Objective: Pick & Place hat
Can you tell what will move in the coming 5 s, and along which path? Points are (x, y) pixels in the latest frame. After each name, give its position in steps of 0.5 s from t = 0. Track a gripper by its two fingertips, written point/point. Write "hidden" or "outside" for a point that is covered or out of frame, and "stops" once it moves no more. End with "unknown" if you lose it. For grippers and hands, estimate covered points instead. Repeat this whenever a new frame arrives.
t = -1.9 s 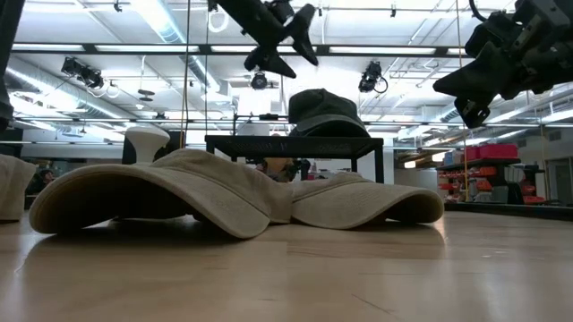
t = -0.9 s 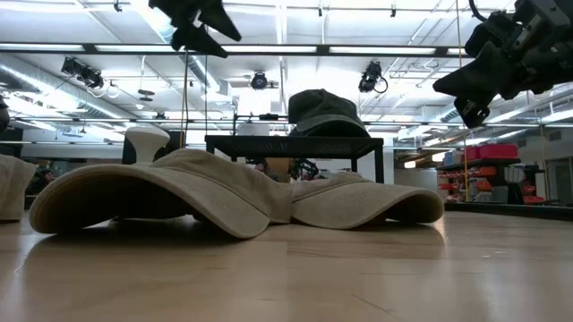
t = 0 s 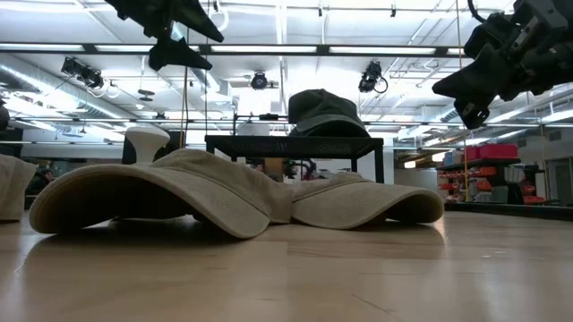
robot's right gripper: (432, 88)/(432, 88) (427, 87)/(427, 87) (429, 71)/(429, 71) (430, 49)/(430, 49) (441, 69)/(441, 69) (454, 72)/(454, 72) (463, 69)/(463, 69) stops

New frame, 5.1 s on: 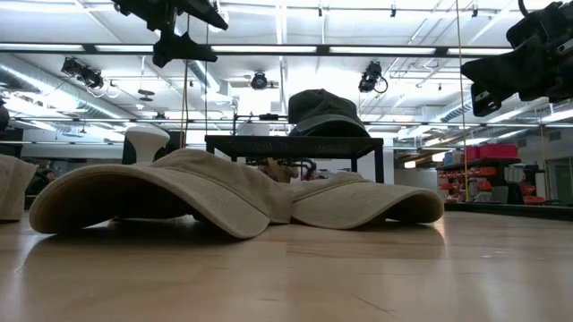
robot's left gripper: (218, 58)/(227, 26) (219, 54)/(226, 20) (221, 41)/outside (217, 37)/(215, 1) (231, 49)/(208, 29) (238, 73)/(197, 65) (232, 104)/(176, 99) (220, 132)/(164, 131) (214, 153)/(173, 155) (205, 165)/(180, 167) (197, 166)/(188, 166)

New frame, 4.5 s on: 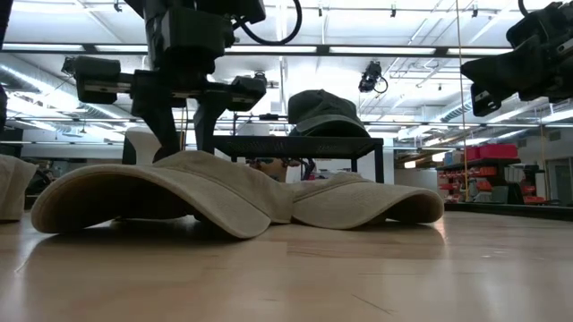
tan baseball cap: (167, 193) (170, 194) (176, 179) (181, 143) (185, 100) (227, 75) (245, 71) (248, 87) (252, 104) (256, 111) (257, 111)
robot's left gripper: (205, 165)/(180, 167) (197, 166)/(188, 166) (180, 152)/(179, 152) (173, 100)/(173, 100) (183, 73)/(183, 73) (222, 49)/(222, 49) (238, 53)/(238, 53) (244, 67)/(244, 68) (248, 85)/(248, 85) (252, 93)/(252, 93) (252, 94)/(252, 94)

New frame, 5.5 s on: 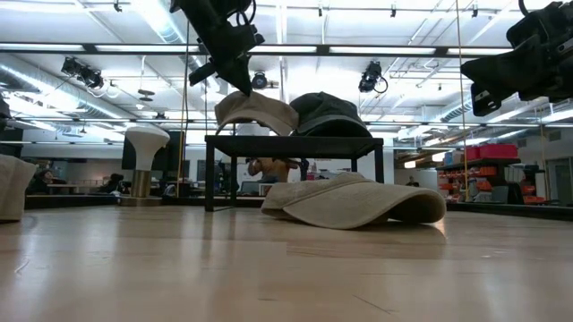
tan baseball cap: (257, 112) (256, 112) (256, 122) stops
robot's left gripper: (252, 94)/(251, 94) (253, 93)/(253, 93) (257, 89)/(254, 92) (256, 87)/(252, 91) (245, 59)/(242, 63) (213, 52)/(208, 53) (203, 31)/(195, 30) (161, 10)/(147, 7) outside outside outside

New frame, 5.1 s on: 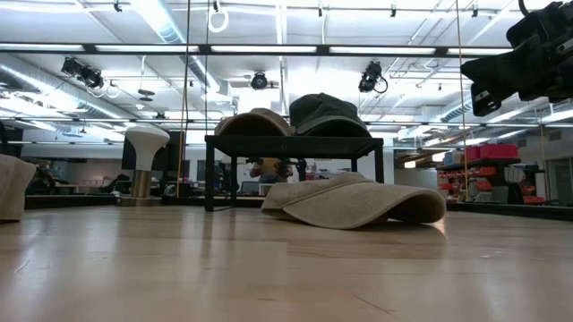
tan baseball cap: (13, 187) (13, 187) (13, 187) (13, 187) (13, 187) (12, 187) (10, 186) (10, 165) (31, 101) (91, 41) (170, 31)
robot's left gripper: outside outside outside outside outside outside outside outside outside outside (185, 1)/(185, 1)

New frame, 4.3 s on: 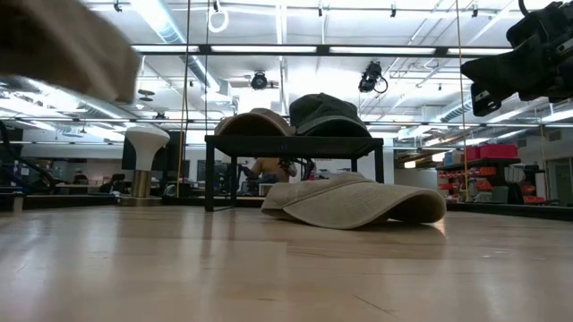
tan baseball cap: (56, 46) (145, 32) (191, 34) (225, 39) (243, 46) (251, 55) (258, 64) (258, 71) (255, 78) stops
robot's left gripper: outside outside (211, 15)/(211, 15) (239, 22)/(239, 22) (245, 19)/(245, 19) (250, 17)/(249, 17) (259, 41)/(258, 41) (259, 53)/(259, 53) (256, 55)/(256, 55) stops

